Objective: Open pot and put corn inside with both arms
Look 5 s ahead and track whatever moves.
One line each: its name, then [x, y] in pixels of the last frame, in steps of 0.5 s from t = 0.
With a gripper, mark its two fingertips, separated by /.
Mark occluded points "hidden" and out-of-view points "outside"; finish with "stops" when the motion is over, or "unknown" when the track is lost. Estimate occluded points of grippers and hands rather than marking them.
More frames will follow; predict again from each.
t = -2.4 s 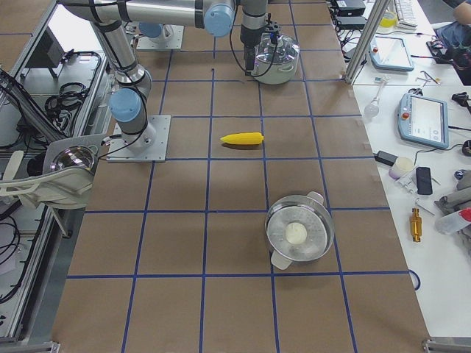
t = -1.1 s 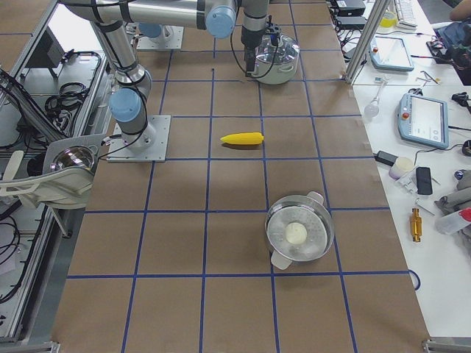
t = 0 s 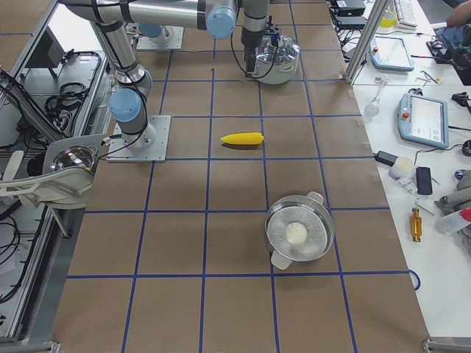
yellow corn cob: [243, 139] [243, 139] [243, 139] [243, 139] [243, 139] [243, 139] [243, 139] [243, 139] [245, 137] [249, 132] [261, 105]
glass pot lid: [274, 48] [274, 48] [274, 48] [274, 48] [274, 48] [274, 48] [274, 48] [274, 48] [274, 47] [275, 46] [280, 35]
robot's left gripper: outside outside outside outside/[277, 5] [278, 15]/[281, 26] [277, 31]/[280, 41] [278, 37]/[280, 47] [275, 36]/[277, 46] [276, 39]/[277, 47] [276, 39]/[277, 46] [278, 34]/[279, 40]
robot's right gripper: [247, 62]/[248, 77] [247, 62]/[248, 77] [247, 63]/[248, 77] [248, 69]/[249, 84] [253, 89]/[252, 105] [251, 112]/[249, 127] [248, 122]/[247, 137] [248, 127]/[247, 142] [249, 133]/[248, 143] [255, 133]/[254, 140] [267, 112]/[266, 119]

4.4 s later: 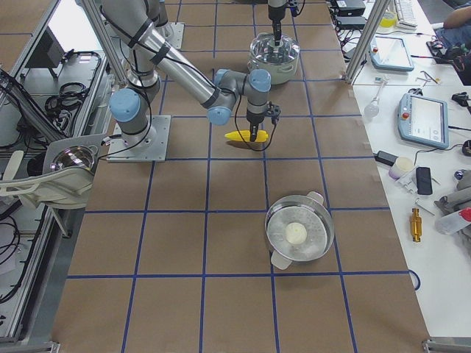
yellow corn cob: [247, 136] [259, 109] [268, 85] [272, 67] [276, 49] [277, 43] [275, 48] [274, 53] [273, 58] stops
glass pot lid: [274, 47] [279, 37] [283, 30] hidden hidden hidden hidden hidden hidden hidden hidden
robot's left gripper: [276, 39]/[278, 46] [277, 37]/[278, 42] [281, 11]/[283, 15] outside outside [272, 3]/[272, 7] [268, 11]/[268, 15] [265, 13]/[266, 17] stops
robot's right gripper: [253, 134]/[253, 141] [265, 118]/[264, 125] [276, 79]/[274, 84] [280, 53]/[279, 58] [282, 41]/[282, 45] [281, 43]/[282, 48] [279, 45]/[280, 52] [274, 37]/[275, 48] [283, 41]/[281, 54] [270, 61]/[269, 76] [256, 57]/[254, 72]

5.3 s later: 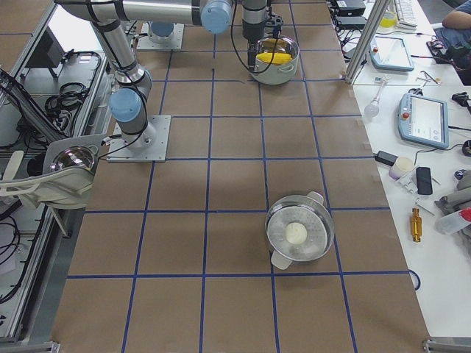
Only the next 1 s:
robot's left gripper: [267, 7]/[268, 13] outside outside

